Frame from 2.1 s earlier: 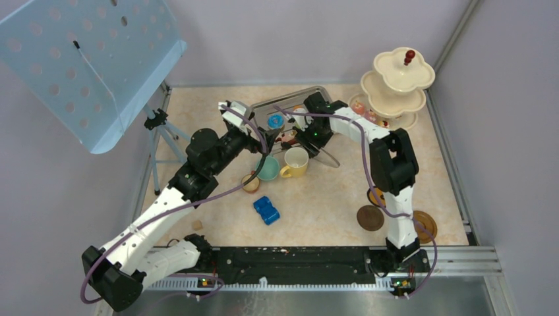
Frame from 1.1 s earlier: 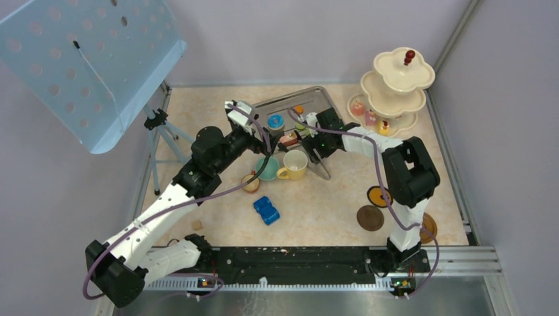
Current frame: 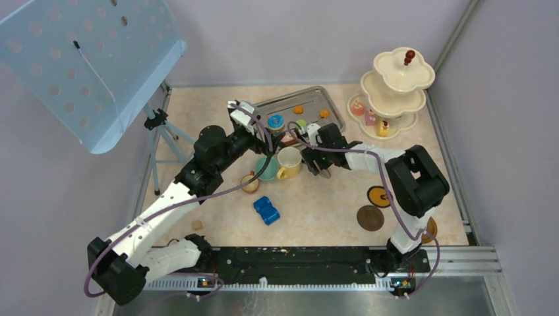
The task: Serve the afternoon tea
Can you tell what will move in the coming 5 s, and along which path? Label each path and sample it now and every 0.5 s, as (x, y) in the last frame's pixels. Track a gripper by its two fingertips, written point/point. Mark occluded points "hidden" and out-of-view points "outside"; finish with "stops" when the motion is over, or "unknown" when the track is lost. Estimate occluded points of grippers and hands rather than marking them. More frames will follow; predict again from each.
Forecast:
metal tongs with black tips: (311, 158) (311, 156) (312, 154) (318, 146) (339, 121) (361, 112) (367, 108) (370, 106) (371, 106) (371, 102) (371, 97)
pink layered cake slice: (291, 140) (293, 138) (297, 137) (308, 126) (334, 99) (360, 89) hidden hidden hidden hidden hidden
robot's right gripper: (309, 168)/(321, 158) (311, 163)/(316, 159) (314, 162)/(319, 158) (319, 153)/(325, 150) (341, 128)/(349, 127) (360, 121)/(368, 121) (366, 116)/(374, 117) (370, 114)/(378, 115) (369, 115)/(379, 116) (370, 115)/(380, 116) (369, 106)/(381, 107)

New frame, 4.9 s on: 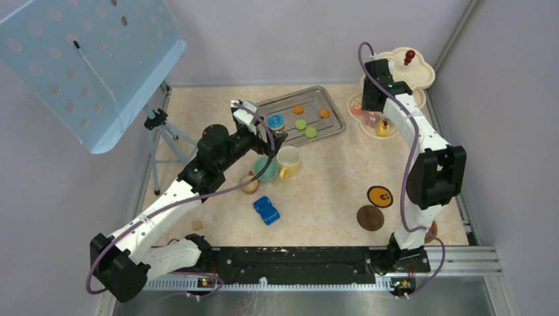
metal tongs with black tips: (371, 97) (371, 98) (372, 103) (358, 118) (344, 120) (324, 123) (302, 127) (296, 127) (297, 127) (300, 127) (314, 123)
blue frosted donut: (276, 122) (276, 122) (276, 122) (276, 122) (276, 122) (276, 122) (276, 122) (276, 122) (277, 122) (280, 121) (294, 113)
robot's right gripper: (370, 107)/(381, 108) (368, 108)/(382, 109) (369, 113)/(384, 114) (357, 128)/(370, 126) (342, 127)/(354, 125) (306, 125)/(315, 122) (296, 132)/(305, 131) (294, 135)/(302, 135) (293, 132)/(300, 133) (298, 132)/(304, 134) (305, 128)/(311, 130)

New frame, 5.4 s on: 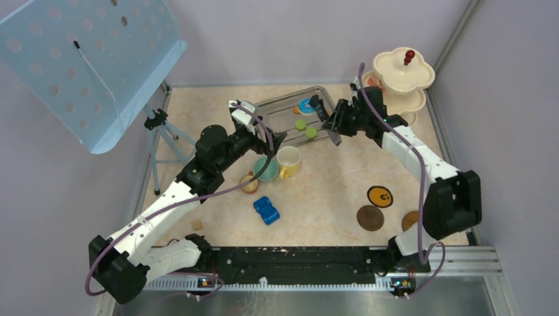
metal tongs with black tips: (327, 120) (376, 124) (406, 129) (413, 123) (417, 115) (418, 112) (424, 116) (386, 132) (335, 137) (316, 120) (310, 121)
blue frosted donut: (307, 106) (362, 106) (398, 110) (406, 105) (410, 99) stops
robot's right gripper: (324, 127)/(330, 129) (371, 130)/(378, 133) (401, 135)/(408, 140) (411, 129)/(417, 134) (412, 116)/(418, 121) (414, 115)/(420, 121) (414, 121)/(422, 127) (397, 135)/(405, 138) (329, 148)/(336, 147) (314, 126)/(324, 124) (311, 128)/(321, 125)

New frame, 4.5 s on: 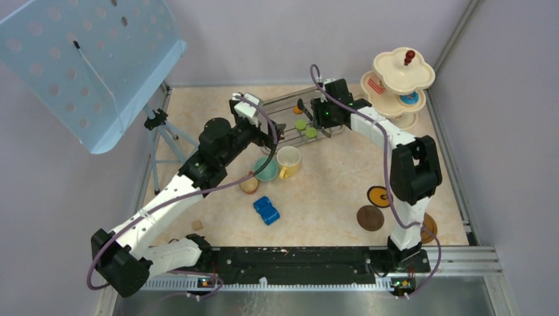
metal tongs with black tips: (314, 119) (310, 121) (307, 123) (306, 123) (308, 123) (314, 122) (344, 125) (381, 130) (385, 129) (375, 110) (380, 88)
round orange cookie: (298, 110) (298, 110) hidden hidden hidden (308, 103) (337, 103) hidden hidden hidden (386, 51)
robot's right gripper: (314, 125)/(324, 123) (310, 129)/(320, 126) (307, 129)/(317, 125) (309, 132)/(318, 127) (311, 131)/(317, 127) (313, 128)/(320, 125) (337, 140)/(345, 138) (382, 138)/(391, 139) (384, 138)/(393, 138) (369, 123)/(377, 123) (379, 87)/(388, 88)

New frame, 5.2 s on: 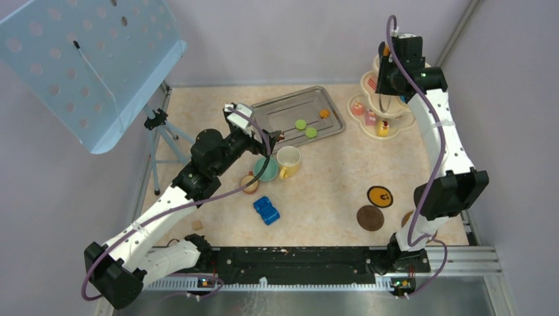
metal tongs with black tips: (383, 77) (384, 80) (384, 77) (369, 81) (327, 98) (328, 115) (331, 121) (331, 124) (329, 126) stops
round orange cookie: (386, 51) (385, 57) hidden hidden (384, 65) stops
robot's right gripper: (381, 88)/(390, 88) (381, 90)/(390, 90) (381, 87)/(392, 87) (374, 87)/(385, 87) (328, 108)/(337, 105) (326, 132)/(337, 129) (331, 130)/(343, 128) (330, 132)/(341, 130) (328, 138)/(338, 136) stops

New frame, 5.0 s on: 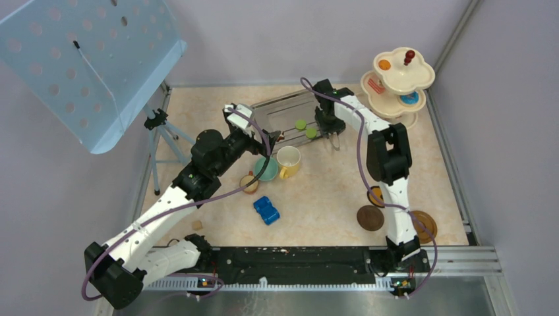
metal tongs with black tips: (328, 128) (331, 114) (328, 112) (325, 116) (322, 121) (323, 121) (325, 121) (326, 118) (324, 115) stops
robot's right gripper: (328, 137)/(336, 134) (330, 125)/(338, 123) (327, 120)/(334, 119) (322, 123)/(332, 121) (321, 128)/(331, 125) (325, 128)/(332, 125) (325, 131)/(332, 128) (326, 131)/(333, 128) (324, 117)/(331, 115) (322, 126)/(332, 123) (322, 127)/(332, 123)

